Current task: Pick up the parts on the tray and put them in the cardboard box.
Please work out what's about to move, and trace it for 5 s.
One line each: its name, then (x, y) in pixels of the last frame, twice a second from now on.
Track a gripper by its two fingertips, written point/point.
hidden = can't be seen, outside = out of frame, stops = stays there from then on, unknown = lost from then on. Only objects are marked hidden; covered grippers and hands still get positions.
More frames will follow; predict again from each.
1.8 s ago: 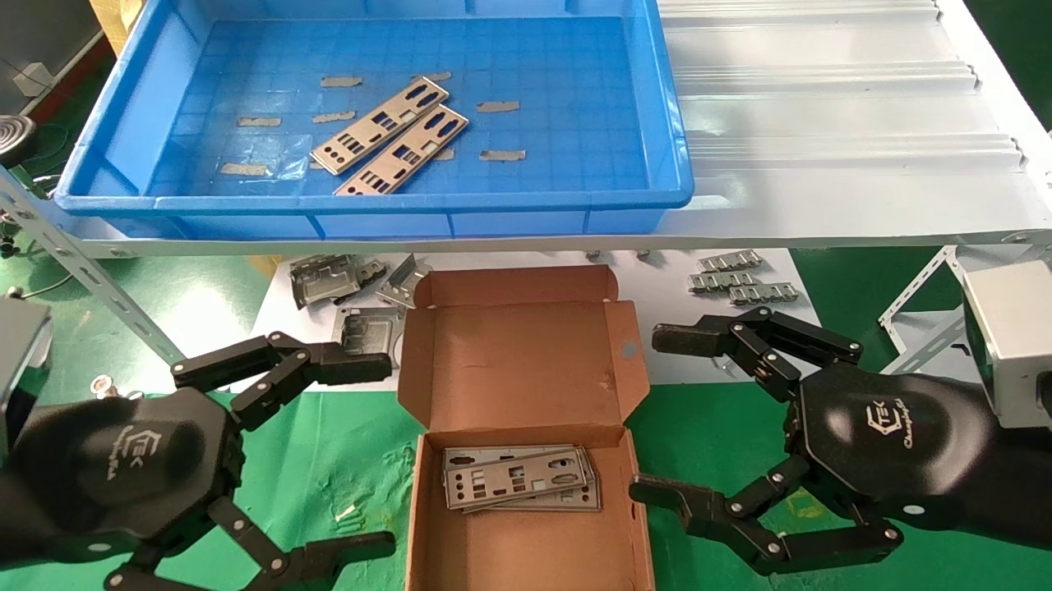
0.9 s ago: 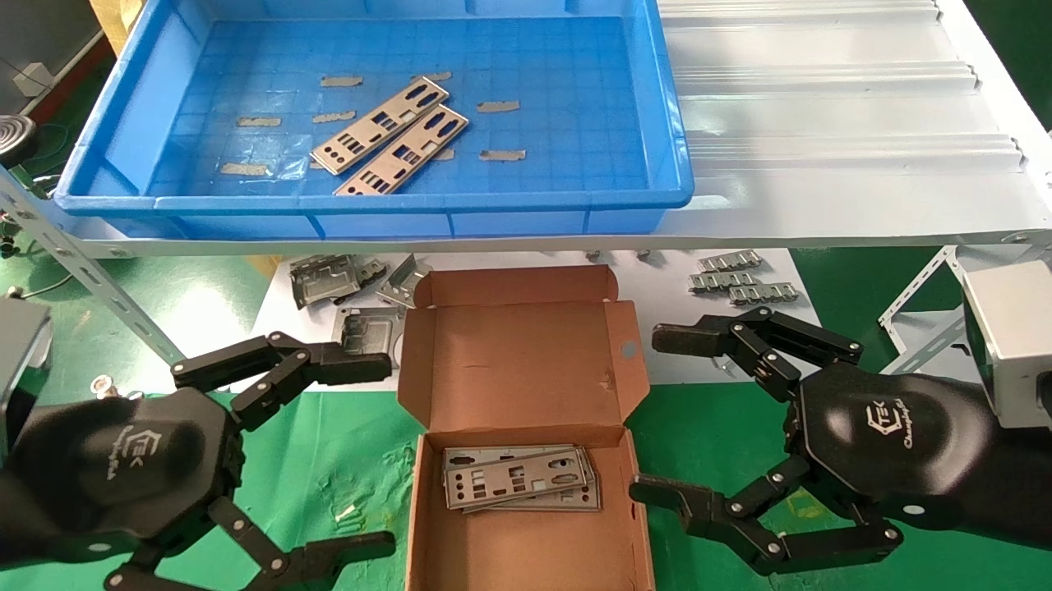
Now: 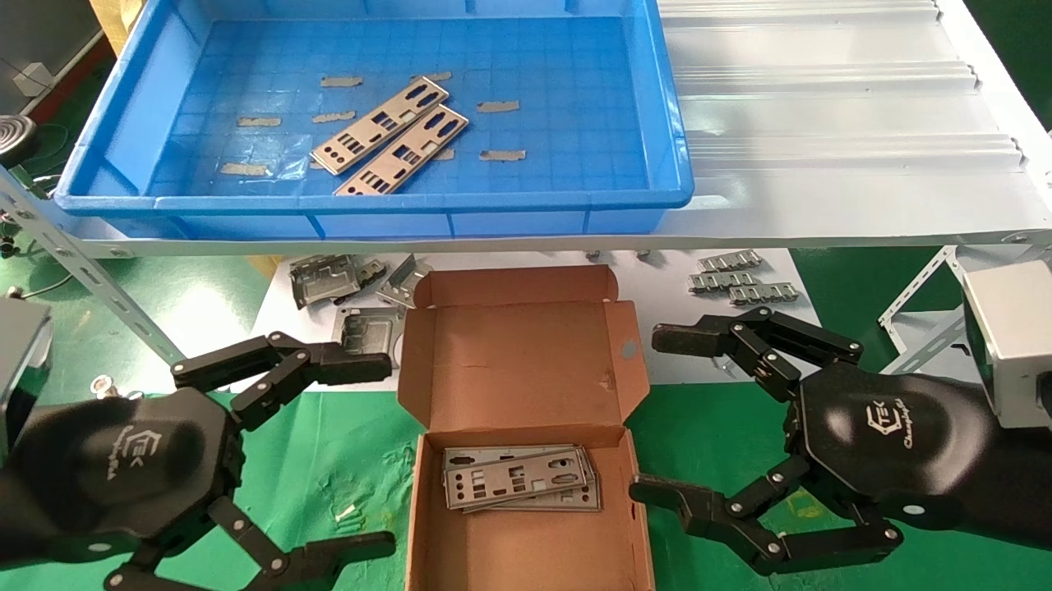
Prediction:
robot's right gripper: (640, 486)/(654, 333) (640, 486)/(654, 333) (640, 486)/(654, 333) (639, 485)/(653, 333) (631, 471)/(645, 341) (618, 437)/(627, 362) (615, 408)/(617, 387) stops

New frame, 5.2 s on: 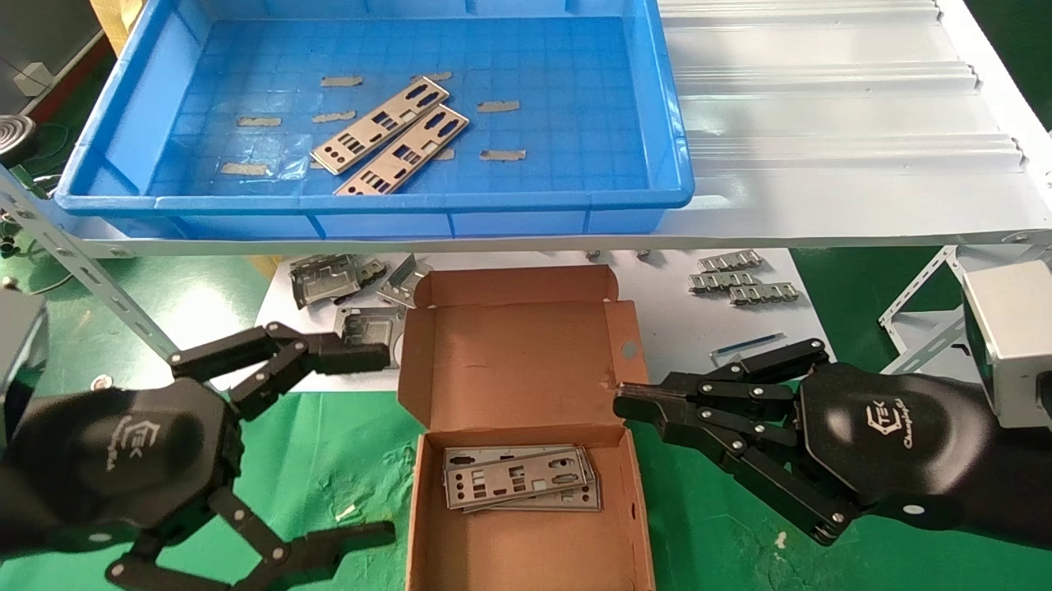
metal I/O shield plate: (380, 125) (380, 125) (380, 125) (380, 125) (380, 125) (381, 124) (382, 124) (383, 123) (394, 128) (380, 112) (381, 49)
robot's left gripper: (375, 470)/(369, 335) (399, 214)/(367, 129) (422, 125)/(378, 73) (399, 124)/(352, 78) (403, 126)/(357, 81) (411, 117)/(363, 73) (409, 132)/(364, 89) (409, 143)/(369, 104) (405, 128)/(378, 103) (388, 99)/(370, 83) (394, 48)/(375, 29)
robot's right gripper: (615, 401)/(616, 393) (615, 401)/(616, 393) (615, 404)/(616, 389) (616, 428)/(624, 369) (629, 466)/(641, 344) (639, 483)/(652, 334) stops

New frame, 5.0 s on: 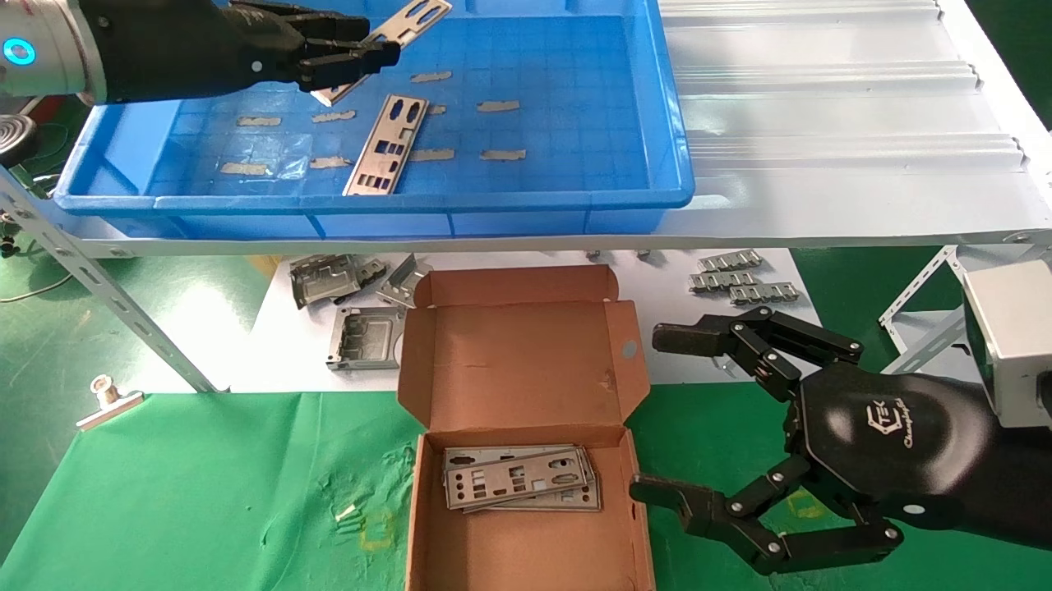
metal I/O shield plate: (381, 49) (485, 177) (524, 281) (521, 370) (517, 459) (517, 507) (518, 528) stops
robot's left gripper: (394, 48)/(375, 29) (474, 137)/(465, 107) (499, 382)/(499, 348) (503, 479)/(502, 450) (510, 480)/(508, 450) (521, 487)/(516, 437) (520, 488)/(510, 411) (506, 480)/(494, 395) (474, 463)/(462, 372) (435, 462)/(425, 358) (393, 488)/(388, 362)

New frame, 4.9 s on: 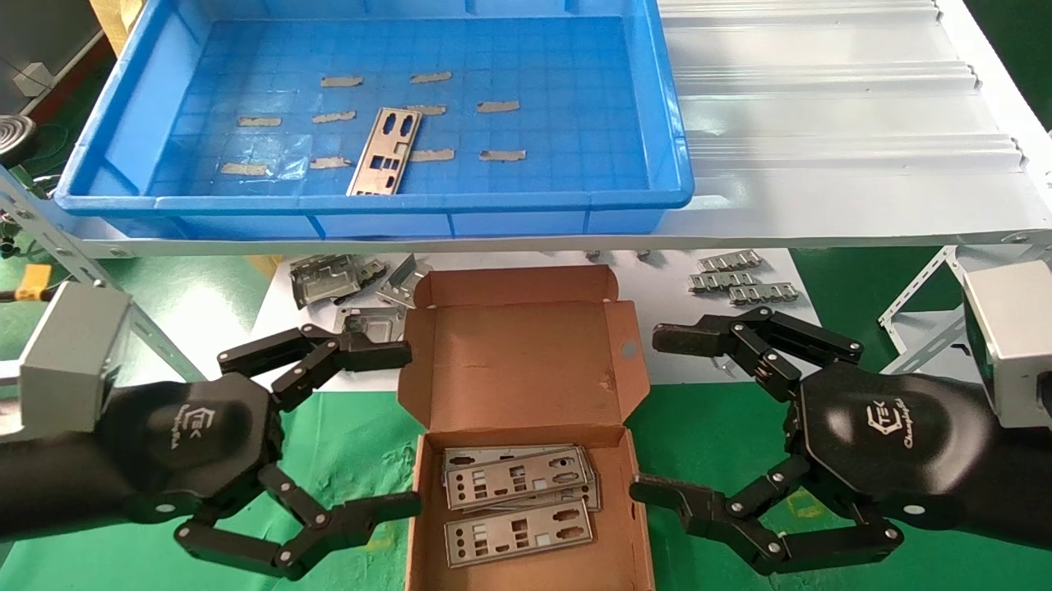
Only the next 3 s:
robot's left gripper: (401, 480)/(395, 359) (369, 523)/(370, 377) stops

